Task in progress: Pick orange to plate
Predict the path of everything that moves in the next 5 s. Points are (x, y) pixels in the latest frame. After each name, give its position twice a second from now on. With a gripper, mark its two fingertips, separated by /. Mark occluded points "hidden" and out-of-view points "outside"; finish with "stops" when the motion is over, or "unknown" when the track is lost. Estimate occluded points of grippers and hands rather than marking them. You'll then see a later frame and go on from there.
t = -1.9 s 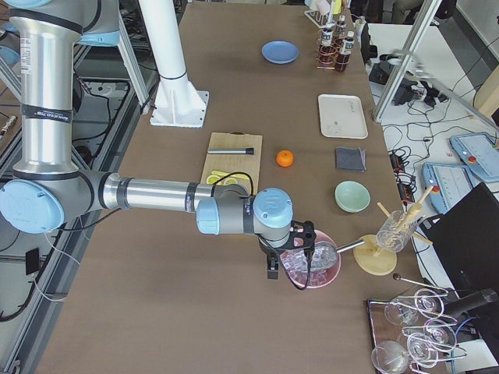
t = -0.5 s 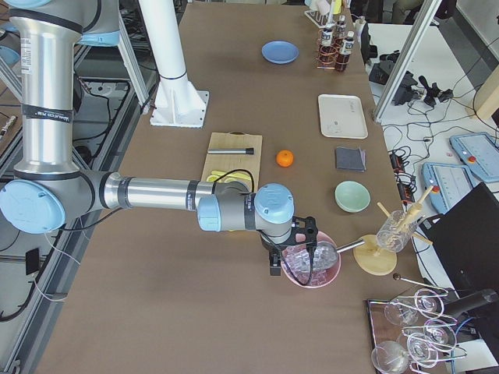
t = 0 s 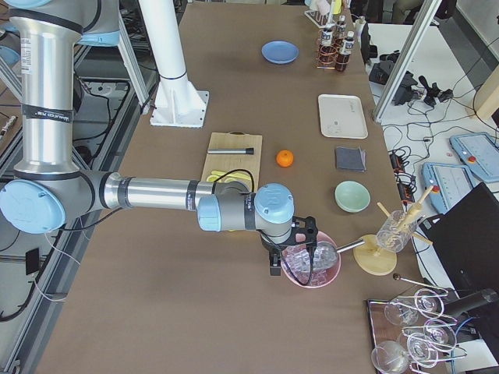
robot's left gripper: outside outside outside outside outside/(284, 1) (291, 12)/(286, 17) (287, 30)/(282, 34) (283, 39)/(279, 43) (281, 45)/(278, 48) (280, 47)/(280, 48) (283, 44)/(283, 44)
robot's right gripper: (276, 240)/(276, 269) (276, 240)/(276, 268) (276, 240)/(275, 269) (276, 240)/(276, 268) (285, 227)/(284, 255) (297, 207)/(295, 232) (300, 190)/(297, 213) (300, 178)/(296, 200) (301, 173)/(297, 193) (300, 170)/(296, 190) (299, 166)/(295, 187)

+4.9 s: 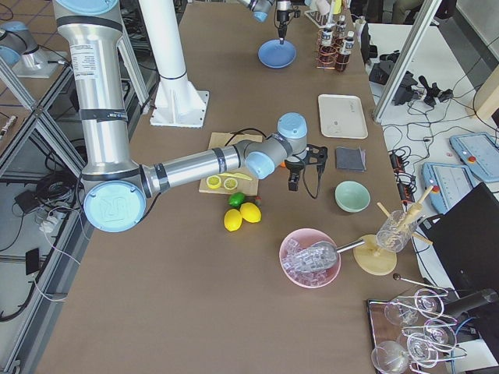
blue plate: (277, 54) (281, 58) (277, 70) (268, 86) (259, 103) (259, 108) (260, 111) stops
orange: (285, 158) (285, 158) (285, 158) (285, 158) (285, 158) (285, 158) (285, 158) (285, 158) (285, 153) (286, 144) (279, 134)
robot's left gripper: (283, 45)/(282, 45) (285, 48)/(285, 48) (281, 67)/(281, 68) (265, 91)/(265, 91) (259, 96)/(259, 97) (260, 97)/(261, 99) (261, 94)/(262, 98) (262, 93)/(263, 97) (263, 93)/(264, 97) (273, 84)/(272, 88) (287, 62)/(284, 67)
robot's right gripper: (299, 167)/(295, 188) (298, 155)/(294, 175) (295, 141)/(291, 159) (291, 138)/(286, 154) (285, 137)/(280, 153) (283, 139)/(279, 155) (286, 145)/(283, 161) (288, 149)/(285, 164) (289, 149)/(287, 162) (289, 137)/(287, 149) (281, 120)/(278, 131)

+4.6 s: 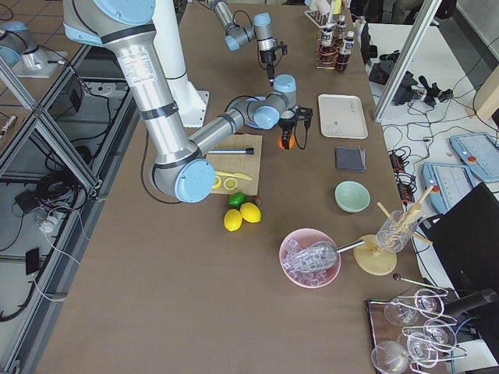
orange: (286, 142) (276, 131) (266, 120) (261, 114) (259, 112) stops
robot's left gripper: (277, 79)/(275, 83) (289, 55)/(286, 60) (293, 37)/(290, 41) (293, 30)/(289, 35) (293, 27)/(289, 32) (293, 26)/(289, 31) (293, 25)/(289, 30) (289, 15)/(284, 20) (283, 5)/(279, 11) outside/(274, 3) outside
robot's right gripper: (288, 131)/(286, 143) (278, 117)/(275, 128) (269, 112)/(266, 123) (262, 110)/(260, 120) (262, 109)/(260, 119) (261, 107)/(259, 117) (266, 102)/(261, 114) (277, 109)/(273, 123) (282, 134)/(282, 152) (282, 170)/(285, 192) (272, 216)/(275, 243)

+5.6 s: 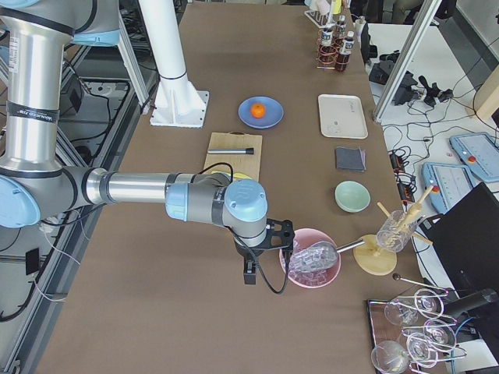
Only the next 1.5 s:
robot's right gripper: (255, 246)/(253, 276) (254, 256)/(250, 286) (259, 253)/(255, 283) (260, 253)/(255, 283)

